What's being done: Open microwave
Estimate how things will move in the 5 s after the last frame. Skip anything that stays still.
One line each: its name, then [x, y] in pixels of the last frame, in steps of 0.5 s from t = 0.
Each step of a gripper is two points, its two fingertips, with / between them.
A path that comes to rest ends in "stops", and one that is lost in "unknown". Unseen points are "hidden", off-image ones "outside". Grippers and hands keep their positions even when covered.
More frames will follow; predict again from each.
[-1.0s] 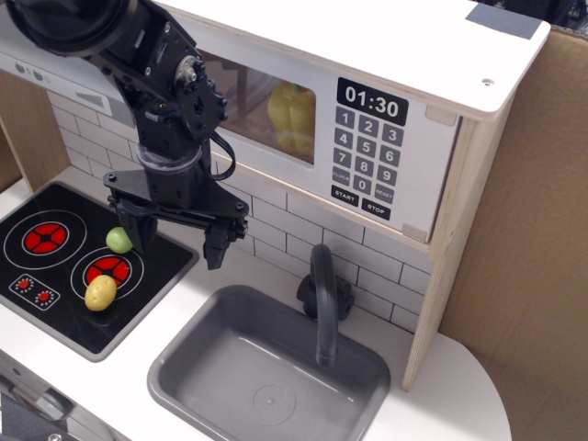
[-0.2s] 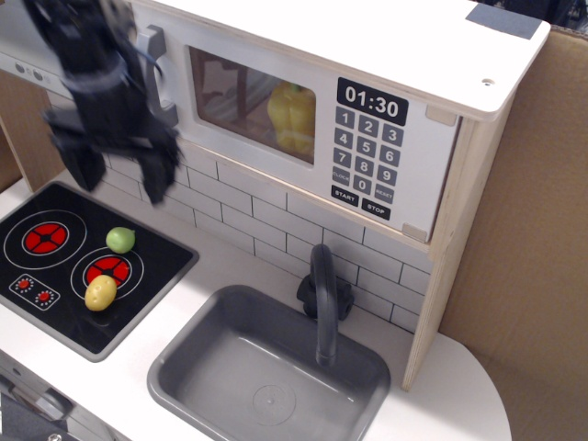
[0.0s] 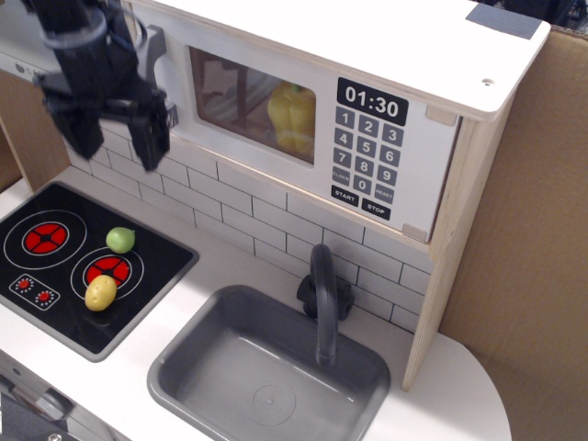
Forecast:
white microwave door: [290, 120] [290, 120] [290, 120] [290, 120] [290, 120] [283, 128] [272, 141] [258, 161] stops
black robot gripper: [86, 158]/[151, 171] [80, 125]/[143, 136] [98, 116]/[157, 128] [111, 104]/[156, 116] [130, 107]/[151, 113] [113, 126]/[134, 133] [86, 157]/[107, 165] [52, 157]/[89, 162] [72, 61]/[145, 46] [81, 57]/[151, 46] [62, 129]/[134, 140]

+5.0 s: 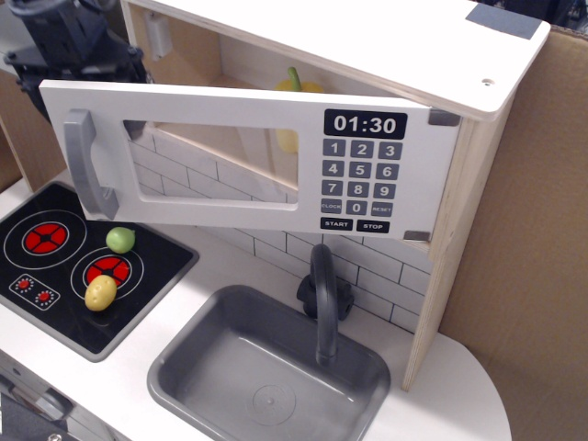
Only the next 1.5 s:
white microwave door: [258, 162] [254, 204] [267, 275] [271, 279]
black robot gripper: [62, 129]/[134, 140] [107, 196]/[182, 204] [190, 255]/[268, 271] [196, 250]/[273, 266]

